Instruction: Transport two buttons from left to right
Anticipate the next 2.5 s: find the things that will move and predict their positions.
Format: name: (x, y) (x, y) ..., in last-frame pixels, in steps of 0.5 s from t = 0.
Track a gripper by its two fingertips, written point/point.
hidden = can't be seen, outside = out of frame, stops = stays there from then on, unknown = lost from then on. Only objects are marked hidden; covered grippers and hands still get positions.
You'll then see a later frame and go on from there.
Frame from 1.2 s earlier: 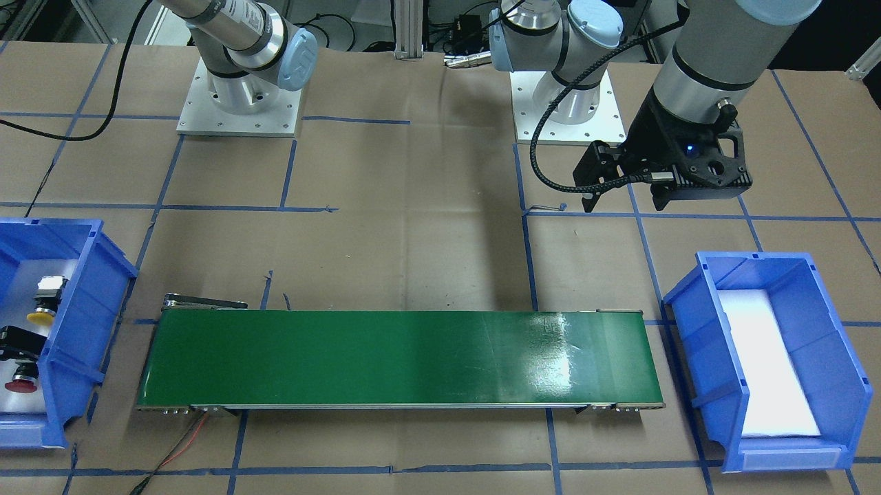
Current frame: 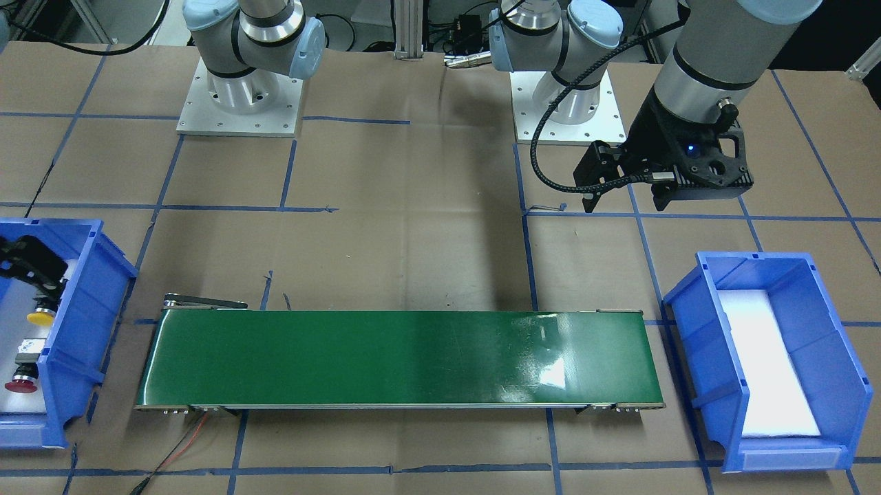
robot's right gripper: (111, 277)/(38, 267) (245, 216)/(175, 208) (264, 186)/(196, 178) stops

